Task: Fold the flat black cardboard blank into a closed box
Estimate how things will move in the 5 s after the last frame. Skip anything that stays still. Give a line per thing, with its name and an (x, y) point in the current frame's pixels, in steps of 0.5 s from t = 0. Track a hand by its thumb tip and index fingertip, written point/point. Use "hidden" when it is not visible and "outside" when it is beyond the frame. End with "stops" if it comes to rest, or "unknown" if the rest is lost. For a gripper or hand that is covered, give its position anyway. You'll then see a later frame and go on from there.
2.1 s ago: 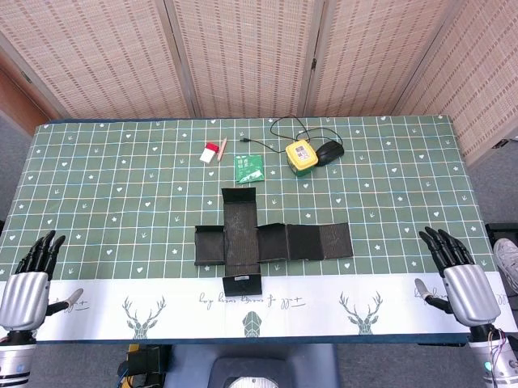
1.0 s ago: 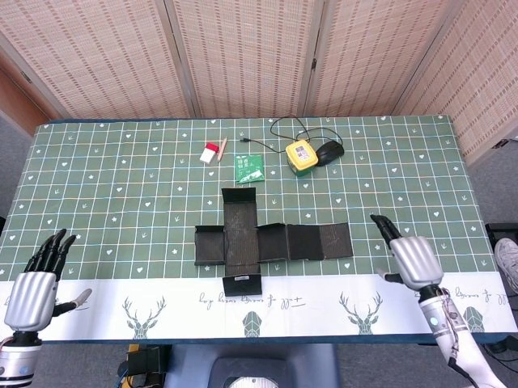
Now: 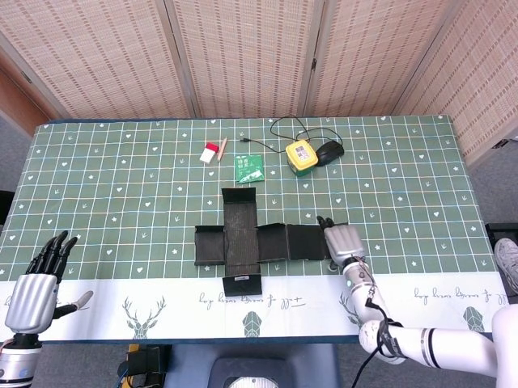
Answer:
black cardboard box blank: (264, 242) (264, 242) (264, 242) (262, 243) (260, 245) (257, 248) (254, 249) (250, 250) (250, 251) (249, 251) (247, 255)
left robot hand: (92, 292)/(77, 238) (88, 292)/(70, 238) (86, 292)/(68, 238) (89, 287)/(78, 236) (101, 277)/(99, 231) (128, 265)/(138, 215) (158, 266)/(172, 220) (173, 264)/(185, 219) (179, 266)/(190, 219) (186, 268)/(195, 217) (194, 271)/(200, 217)
right robot hand: (329, 265)/(317, 217) (316, 262)/(303, 219) (308, 259)/(295, 217) (301, 258)/(288, 219) (297, 259)/(283, 222) (294, 261)/(281, 224) (291, 263)/(277, 225) (287, 263)/(272, 225) (286, 264)/(273, 226) (285, 264)/(271, 226) (278, 263)/(261, 227)

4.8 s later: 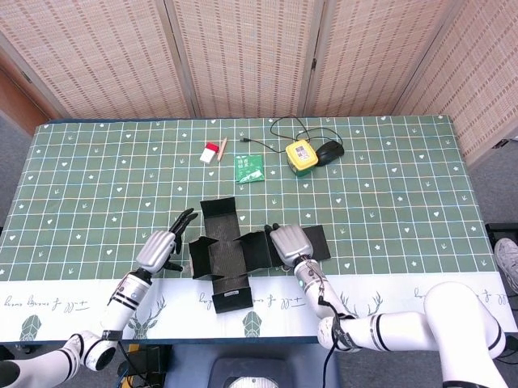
black cardboard box blank: (248, 252) (246, 259) (242, 262) (242, 261) (241, 262) (240, 262) (239, 261) (240, 258) (241, 256) stops
left robot hand: (192, 268)/(197, 213) (198, 276)/(204, 223) (206, 284)/(202, 232) (206, 286)/(206, 233) (206, 291)/(209, 237) (210, 294)/(214, 240) (216, 296)/(222, 244) (221, 297)/(226, 247) (221, 296)/(225, 247) (223, 297)/(224, 248) (226, 297)/(221, 249)
right robot hand: (282, 264)/(266, 226) (271, 260)/(253, 229) (258, 259)/(241, 235) (252, 261)/(235, 240) (249, 260)/(234, 240) (248, 260)/(232, 240) (244, 261)/(227, 241) (240, 261)/(224, 242) (237, 260)/(221, 242) stops

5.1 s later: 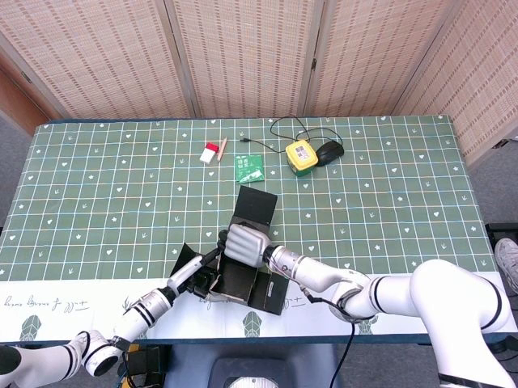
black cardboard box blank: (237, 255) (236, 255) (234, 259) (224, 253) (206, 242) (198, 233) (196, 224) (197, 222) (195, 226) (200, 234) (211, 247)
left robot hand: (227, 297)/(221, 250) (227, 296)/(220, 250) (225, 296)/(217, 254) (218, 291)/(209, 249) (200, 277)/(189, 236) (190, 269)/(179, 229) (185, 260)/(175, 221) (185, 258)/(175, 218) (185, 264)/(176, 222) (192, 278)/(184, 234) (205, 292)/(197, 249)
right robot hand: (234, 259)/(218, 242) (232, 258)/(217, 240) (231, 260)/(206, 238) (242, 266)/(210, 241) (280, 259)/(240, 221) (285, 263)/(249, 224) (273, 264)/(240, 226) (264, 268)/(231, 230) (248, 272)/(214, 235) (236, 272)/(201, 242) (236, 280)/(205, 255)

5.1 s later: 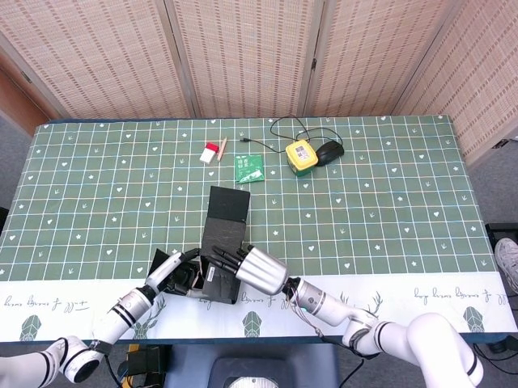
black cardboard box blank: (213, 249) (212, 253) (215, 253) (215, 254) (216, 253) (218, 251) (220, 248) (222, 246) (224, 242) (226, 238) (227, 236)
left robot hand: (207, 294)/(200, 251) (208, 298)/(201, 254) (207, 299)/(202, 255) (208, 302)/(203, 255) (210, 303)/(205, 254) (212, 304)/(208, 251) (213, 302)/(208, 248) (215, 298)/(210, 245) (210, 289)/(211, 238) (198, 279)/(197, 227) (184, 272)/(176, 217)
right robot hand: (236, 282)/(206, 257) (232, 289)/(207, 271) (233, 293)/(214, 280) (233, 295)/(215, 284) (233, 297)/(217, 287) (233, 298)/(219, 288) (232, 295)/(220, 286) (234, 293)/(219, 281) (240, 285)/(211, 263) (256, 288)/(234, 255) (278, 310)/(265, 259)

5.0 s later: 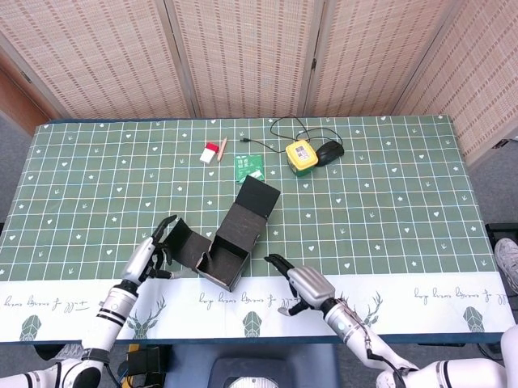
black cardboard box blank: (227, 236) (218, 232) (210, 228) (208, 228) (207, 221) (215, 214) (230, 210) (224, 223) (226, 228) (225, 235) (224, 238)
left robot hand: (184, 272)/(176, 217) (180, 266)/(163, 211) (172, 264)/(154, 209) (168, 263)/(150, 207) (161, 259)/(141, 203) (150, 255)/(127, 197) (151, 256)/(127, 197) (175, 260)/(153, 197) (184, 269)/(174, 209) (195, 280)/(202, 234) (201, 285)/(216, 253)
right robot hand: (278, 310)/(265, 259) (247, 302)/(242, 247) (244, 280)/(240, 229) (230, 283)/(235, 233) (227, 271)/(236, 227) (233, 265)/(248, 222) (246, 265)/(266, 223) (241, 278)/(259, 235) (241, 285)/(254, 240) (241, 288)/(250, 243) (241, 290)/(246, 245)

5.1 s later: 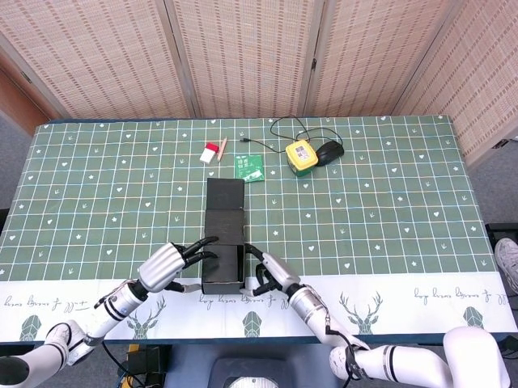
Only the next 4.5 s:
left robot hand: (202, 286)/(218, 256) (202, 293)/(220, 269) (202, 298)/(218, 277) (203, 299)/(218, 283) (204, 299)/(218, 284) (201, 299)/(219, 281) (192, 295)/(215, 264) (180, 287)/(199, 243) (171, 280)/(179, 226) (179, 294)/(180, 236)
right robot hand: (240, 290)/(245, 246) (241, 292)/(244, 246) (243, 296)/(244, 251) (244, 300)/(243, 255) (244, 300)/(243, 255) (244, 300)/(244, 255) (244, 299)/(244, 252) (247, 300)/(245, 250) (257, 303)/(253, 249) (289, 284)/(283, 230)

